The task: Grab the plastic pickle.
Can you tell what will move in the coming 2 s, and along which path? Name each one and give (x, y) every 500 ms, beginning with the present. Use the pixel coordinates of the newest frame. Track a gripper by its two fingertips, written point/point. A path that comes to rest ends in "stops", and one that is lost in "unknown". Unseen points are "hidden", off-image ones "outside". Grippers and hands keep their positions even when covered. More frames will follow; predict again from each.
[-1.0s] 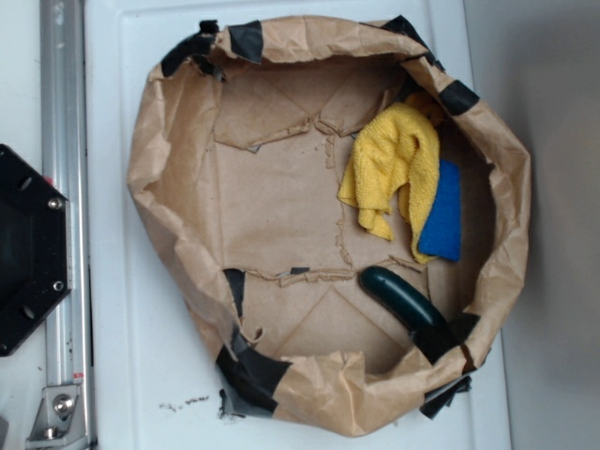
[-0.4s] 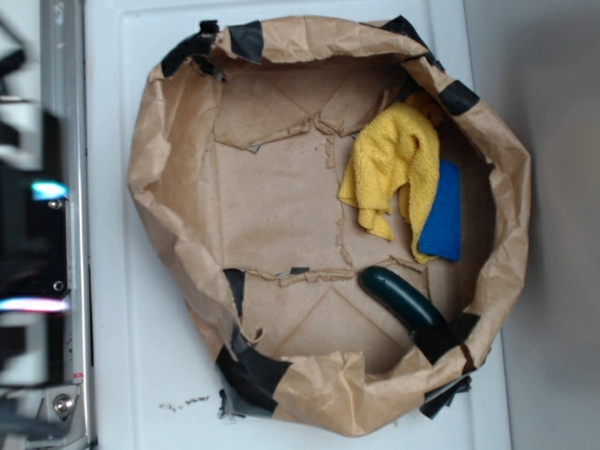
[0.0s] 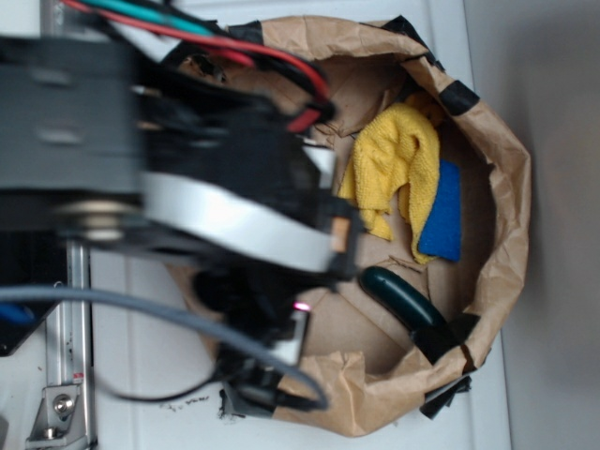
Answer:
brown paper bag with black tape: (332, 221) (332, 221) (335, 222) (342, 223) (349, 223)
blue sponge: (441, 211) hidden (441, 211) (447, 211) (453, 212)
robot's right gripper: (306, 181)/(285, 297) (462, 195)/(411, 282) (415, 241)/(347, 306) (411, 249)/(351, 307) (442, 264)/(399, 314)

